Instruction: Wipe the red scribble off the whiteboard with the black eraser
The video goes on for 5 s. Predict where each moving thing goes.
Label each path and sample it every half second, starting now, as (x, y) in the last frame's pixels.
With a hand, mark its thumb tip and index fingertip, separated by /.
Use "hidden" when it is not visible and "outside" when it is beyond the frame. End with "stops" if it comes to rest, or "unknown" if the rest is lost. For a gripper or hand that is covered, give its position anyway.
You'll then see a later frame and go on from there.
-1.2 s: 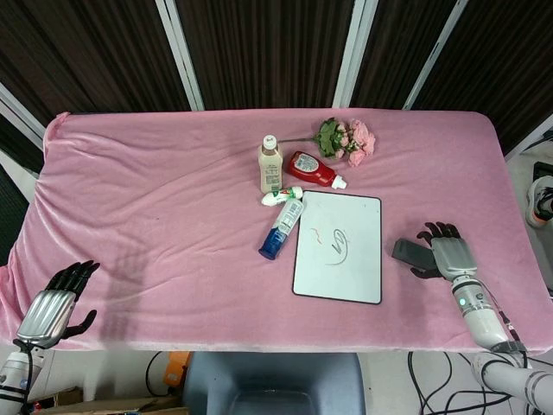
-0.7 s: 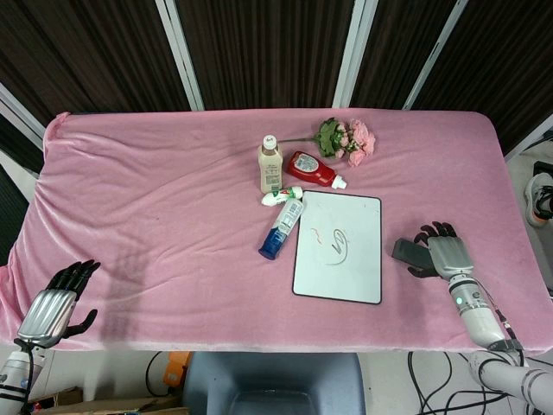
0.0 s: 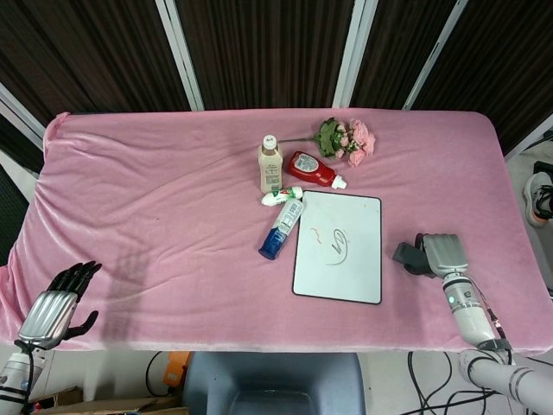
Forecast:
black eraser: (416, 259) (401, 246) (353, 247) (335, 261) (340, 258) (351, 239) (341, 234) (329, 241) (318, 252) (323, 232) (327, 232)
right robot hand: (404, 265)/(416, 246) (388, 252)/(402, 233) (343, 255)/(352, 234) (325, 269)/(332, 247) (329, 266)/(336, 245) (340, 247)/(349, 226) (331, 242)/(340, 221) (319, 249)/(326, 228) (308, 260)/(314, 239) (312, 240)/(319, 219) (317, 241)/(323, 219)

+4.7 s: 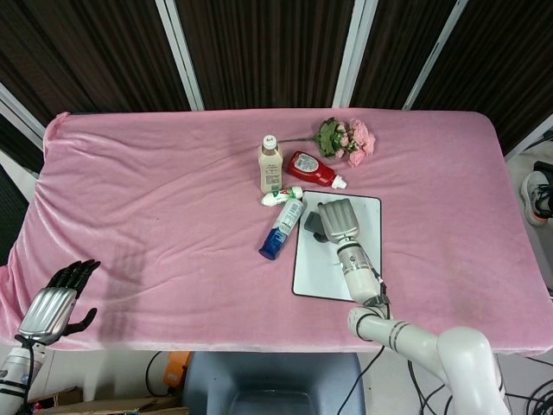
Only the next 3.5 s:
black eraser: (324, 227) (329, 235) (341, 267) (351, 265) (360, 240) (366, 246) (419, 249) (421, 252)
right robot hand: (314, 234)/(321, 214) (319, 244)/(325, 222) (331, 278)/(332, 254) (341, 274)/(342, 251) (350, 247)/(354, 225) (355, 255)/(360, 232) (406, 258)/(415, 233) (410, 264)/(413, 228)

